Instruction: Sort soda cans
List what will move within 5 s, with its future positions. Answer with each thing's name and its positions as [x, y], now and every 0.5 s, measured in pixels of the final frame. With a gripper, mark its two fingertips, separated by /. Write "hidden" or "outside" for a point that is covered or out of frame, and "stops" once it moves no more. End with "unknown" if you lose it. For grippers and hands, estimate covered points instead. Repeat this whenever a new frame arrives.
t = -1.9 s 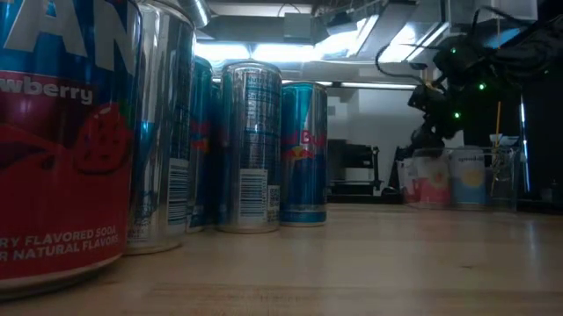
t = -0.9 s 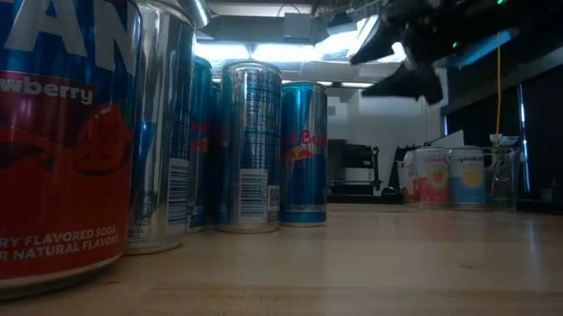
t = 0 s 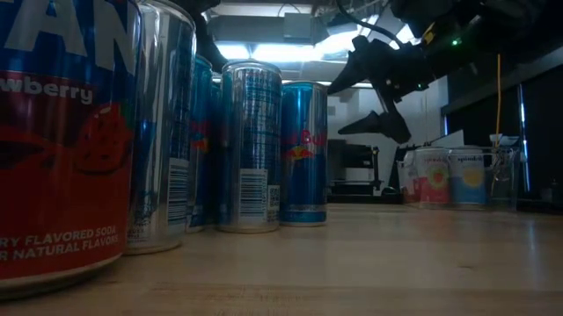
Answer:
slim blue and silver can: hidden hidden hidden hidden hidden hidden hidden hidden hidden [220, 75] [212, 31]
robot's left gripper: [235, 81]/[234, 79] [232, 66]/[230, 64] [239, 53]/[237, 38] [218, 75]/[203, 71] [230, 104]/[199, 109] [253, 119]/[219, 132] [254, 138]/[216, 150] [251, 141]/[221, 150] [254, 126]/[232, 133] [233, 89]/[219, 92] [206, 71]/[209, 75]
robot's right gripper: [338, 132]/[326, 95] [326, 108]/[320, 69] [316, 82]/[315, 41] [323, 103]/[314, 63] [324, 106]/[314, 66] [326, 111]/[315, 71] stops

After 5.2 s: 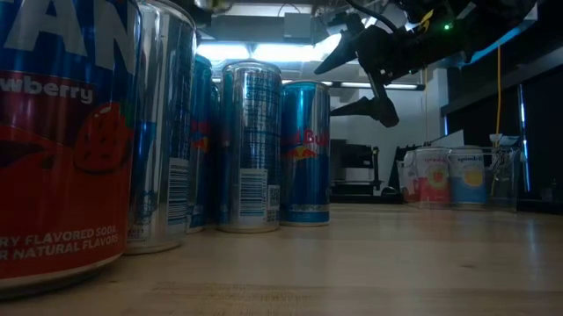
slim blue and silver can: [207, 2] [204, 57] hidden hidden hidden hidden hidden hidden hidden hidden hidden
robot's left gripper: [191, 86]/[197, 91] [184, 120]/[194, 124] [193, 144]/[203, 149] [196, 157]/[206, 161] [196, 145]/[205, 150] [217, 90]/[226, 88] [258, 40]/[264, 31] [250, 37]/[247, 19] [234, 79]/[226, 58] [233, 110]/[230, 97] [228, 124]/[224, 109]
robot's right gripper: [328, 115]/[316, 75] [328, 115]/[316, 75] [329, 117]/[316, 77] [330, 118]/[316, 78] [330, 118]/[316, 78] [330, 118]/[316, 78] [330, 118]/[316, 78] [330, 119]/[316, 79] [336, 128]/[319, 90] [363, 146]/[336, 106] [371, 135]/[344, 91]

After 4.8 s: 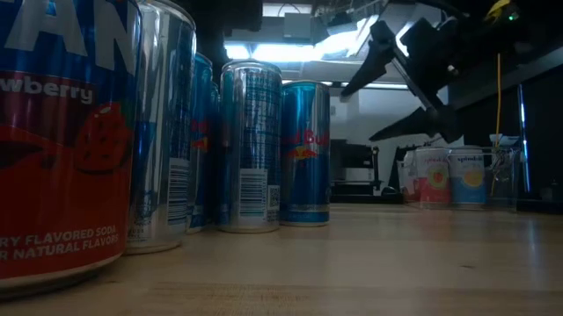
slim blue and silver can: [217, 153] [217, 153] [217, 153] [217, 153] [219, 130] [210, 89] [195, 57] hidden hidden hidden hidden
robot's left gripper: [229, 115]/[226, 99] [230, 129]/[227, 115] [229, 138]/[223, 128] [228, 134]/[223, 127] [228, 110]/[226, 104] [209, 78]/[213, 75] [189, 98]/[197, 99] [192, 125]/[201, 126] [189, 143]/[198, 145] [188, 149]/[197, 152] [196, 137]/[206, 140]
robot's right gripper: [369, 139]/[342, 96] [371, 134]/[344, 90] [371, 134]/[344, 90] [371, 134]/[344, 90] [371, 134]/[344, 90] [371, 134]/[344, 90] [372, 142]/[344, 98] [369, 148]/[340, 103] [364, 162]/[335, 117] stops

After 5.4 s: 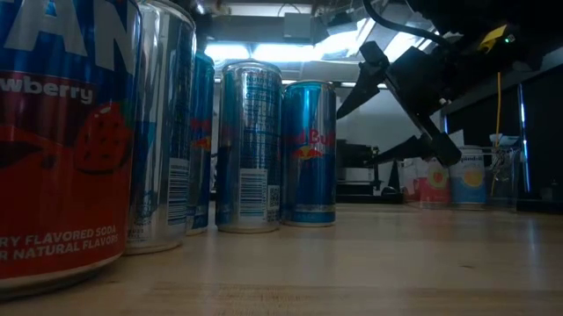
robot's left gripper: [204, 91]/[213, 90] [230, 64]/[225, 52] [252, 99]/[245, 89] [272, 109]/[265, 103] [279, 113]/[269, 104] [273, 90]/[257, 74] [269, 100]/[245, 91] [278, 116]/[247, 111] [278, 117]/[250, 110] [277, 116]/[252, 108] [271, 73]/[250, 61]
robot's right gripper: [363, 165]/[335, 119] [364, 160]/[335, 114] [390, 144]/[357, 99] [411, 149]/[386, 104] stops

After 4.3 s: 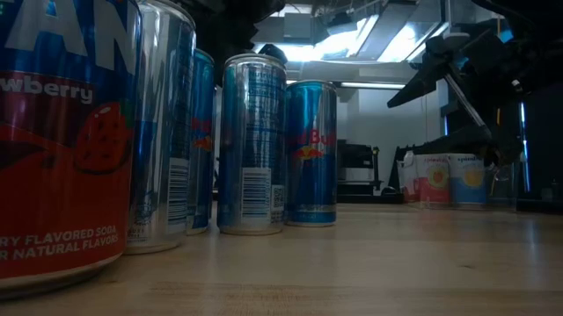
slim blue and silver can: hidden hidden [240, 32] [222, 37] hidden hidden hidden hidden hidden hidden hidden
robot's left gripper: [277, 118]/[250, 111] [275, 96]/[253, 86] [257, 36]/[238, 21] [226, 27]/[216, 15] [201, 66]/[204, 63] [185, 109]/[193, 109] [187, 143]/[195, 144] [188, 150]/[197, 151] [190, 136]/[200, 136] [223, 89]/[226, 82] [246, 75]/[238, 59]
robot's right gripper: [412, 151]/[387, 106] [412, 151]/[387, 106] [412, 151]/[387, 106] [410, 148]/[386, 103] [409, 148]/[386, 103] [409, 148]/[386, 103] [409, 148]/[386, 102] [407, 154]/[384, 108] [407, 154]/[383, 108] [409, 155]/[383, 110] [391, 134]/[370, 94]

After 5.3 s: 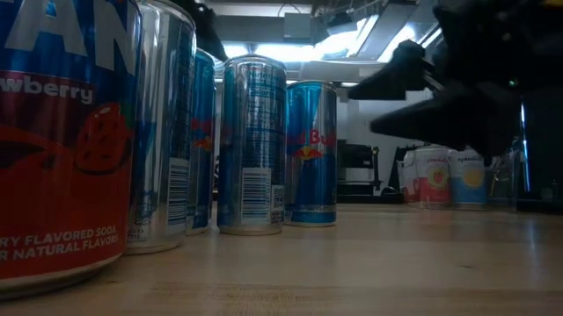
blue Red Bull can with red logo: [310, 154] [307, 153] [305, 153] [302, 154] [299, 155] [299, 156] [304, 131] [310, 83] [308, 58] [300, 52] [292, 46]
robot's left gripper: [228, 67]/[217, 55] [201, 79]/[185, 68] [203, 90]/[186, 81] [205, 87]/[189, 78] [209, 84]/[192, 75] [209, 84]/[192, 75] [209, 84]/[193, 75] [242, 50]/[229, 36] [285, 15]/[280, 1] [306, 12]/[312, 6] [313, 7]/[321, 5]
robot's right gripper: [367, 125]/[346, 94] [311, 133]/[296, 111] [305, 130]/[297, 114] [302, 134]/[294, 116] [287, 148]/[281, 127] [283, 153]/[277, 133] [298, 140]/[290, 121] [306, 70]/[301, 57] [297, 40]/[300, 27] [294, 38]/[297, 24] [283, 34]/[287, 19]

